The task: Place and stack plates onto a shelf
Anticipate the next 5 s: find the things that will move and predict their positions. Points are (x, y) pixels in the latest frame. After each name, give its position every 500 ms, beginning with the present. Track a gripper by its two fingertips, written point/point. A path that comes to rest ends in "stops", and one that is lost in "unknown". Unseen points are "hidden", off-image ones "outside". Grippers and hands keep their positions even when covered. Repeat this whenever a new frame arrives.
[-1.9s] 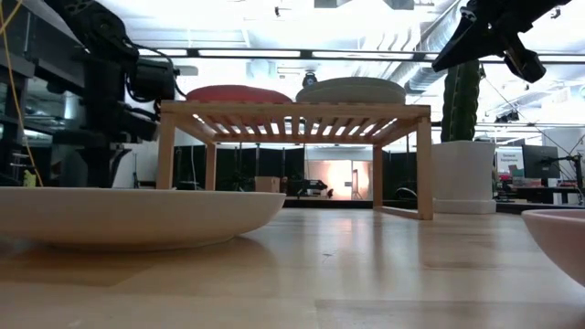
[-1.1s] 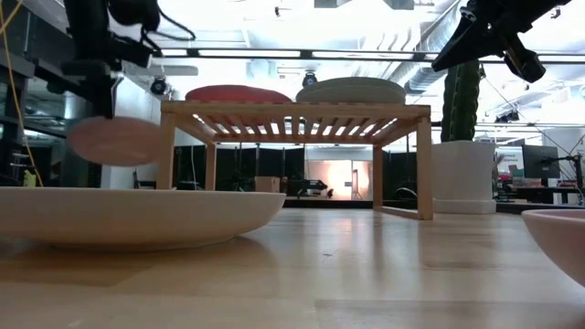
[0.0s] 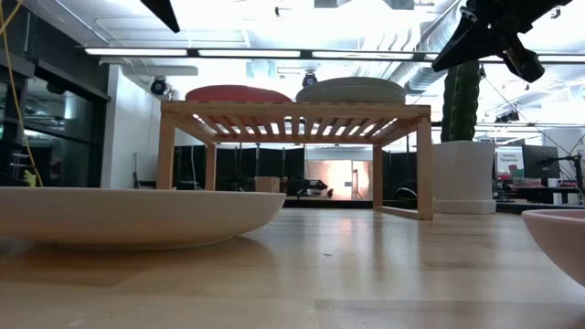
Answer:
red plate: (239, 101) (239, 101) (239, 101) (259, 102) (269, 102) stops
wooden slatted shelf: (295, 148) (295, 148) (295, 148) (319, 149) (330, 149) stops
stack of pale green plates: (351, 96) (351, 96) (351, 96) (370, 98) (379, 99) stops
robot's left gripper: (176, 31)/(176, 31) (153, 65)/(153, 65) (155, 112)/(155, 112) (188, 111)/(188, 111) (181, 95)/(181, 95) (138, 141)/(137, 141) (149, 166)/(142, 167) (147, 188)/(140, 191) (143, 194)/(137, 199) (134, 196)/(134, 197) (139, 167)/(139, 167)

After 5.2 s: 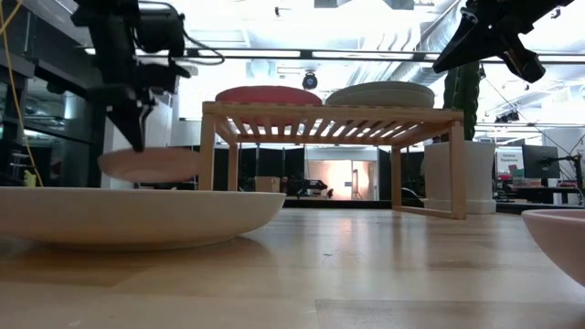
pink plate: (151, 164) (161, 99) (235, 58) (274, 65) (274, 75) (270, 95) stops
cream plate: (126, 216) (126, 216) (126, 216) (126, 216) (126, 216) (126, 216) (126, 216) (126, 216) (126, 216) (128, 216) (143, 208)
robot's left gripper: (142, 149)/(142, 149) (159, 83)/(159, 83) (224, 36)/(224, 36) (255, 48)/(255, 48) (256, 53)/(255, 53) (256, 52)/(254, 53) outside (158, 50)/(161, 28) (75, 171)/(91, 156) (88, 195)/(104, 180) (93, 203)/(103, 193)

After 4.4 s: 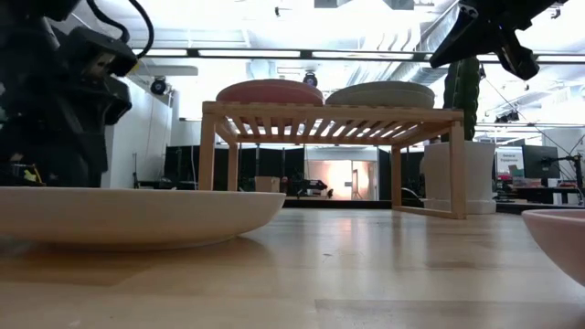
cream plate: (126, 216) (135, 218) (174, 172) (213, 127) (252, 82) (285, 61) (282, 165) (228, 184) (237, 193) (245, 201) (246, 206)
robot's left gripper: (89, 187)/(105, 172) (95, 205)/(110, 190) (127, 161)/(127, 160) (180, 109)/(180, 109) (200, 126)/(200, 126) (225, 118)/(225, 118) (229, 105)/(235, 95) (211, 63)/(215, 47) (173, 68)/(175, 59) (182, 110)/(182, 110) (198, 129)/(198, 129)
robot's right gripper: (430, 63)/(430, 63) (430, 64)/(430, 64) (418, 40)/(418, 40) outside (342, 29)/(360, 55) (337, 76)/(359, 95) (374, 94)/(375, 94) (406, 101)/(409, 104) (335, 101)/(354, 128) (288, 127)/(308, 150) (293, 186)/(316, 204)

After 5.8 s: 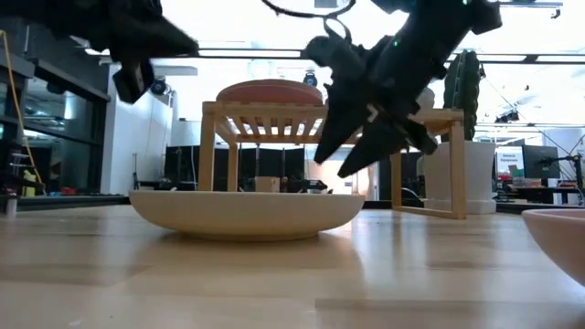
cream plate: (247, 213) (246, 213) (256, 200) (307, 134) (358, 69) (387, 49) (383, 80) (382, 84) (381, 88) stops
robot's left gripper: (198, 53)/(198, 53) outside outside outside (207, 5)/(207, 5) (211, 10)/(211, 10) (212, 10)/(212, 10) (212, 10)/(212, 10) (212, 10)/(212, 10) (212, 11)/(212, 11) (215, 15)/(215, 15)
robot's right gripper: (316, 161)/(336, 175) (319, 203)/(340, 212) (331, 222)/(333, 223) (425, 166)/(425, 166) (402, 15)/(402, 15) (434, 58)/(434, 58) (424, 83)/(424, 83) (420, 81)/(425, 84) (412, 73)/(431, 87) (428, 18)/(440, 42) outside

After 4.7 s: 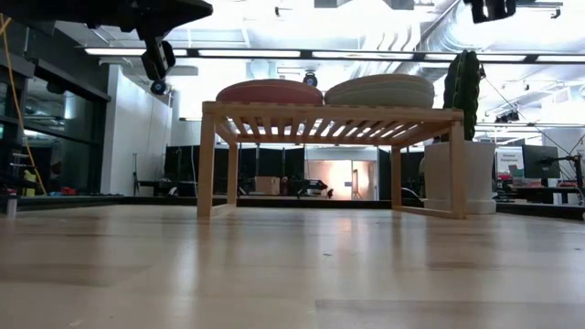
robot's left gripper: (212, 11)/(212, 11) (215, 16)/(215, 16) (215, 17)/(215, 17) (214, 15)/(214, 15) (214, 15)/(214, 15) (214, 16)/(214, 16) (214, 16)/(214, 16) (215, 17)/(215, 17) (214, 7)/(214, 7) outside outside
robot's right gripper: outside outside outside outside (415, 202)/(415, 202) (561, 149)/(561, 149) (564, 171)/outside (577, 218)/outside (513, 118)/(514, 119) outside (341, 7)/(341, 7)

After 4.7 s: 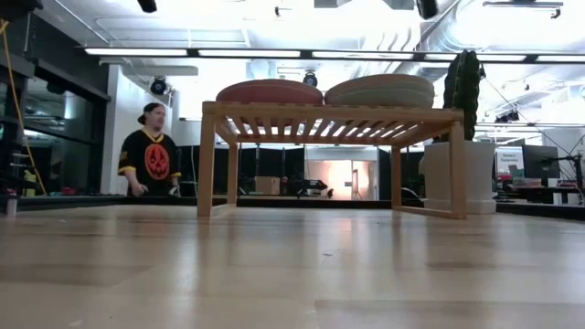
pink plate: hidden (279, 55) (277, 60) (274, 72) (270, 85) (269, 90) stops
robot's right gripper: outside (331, 43)/(331, 43) (317, 74)/(317, 74) (313, 80)/(318, 85) (325, 64)/(336, 76) (367, 7)/(374, 24) (447, 2)/(447, 4) outside outside outside outside

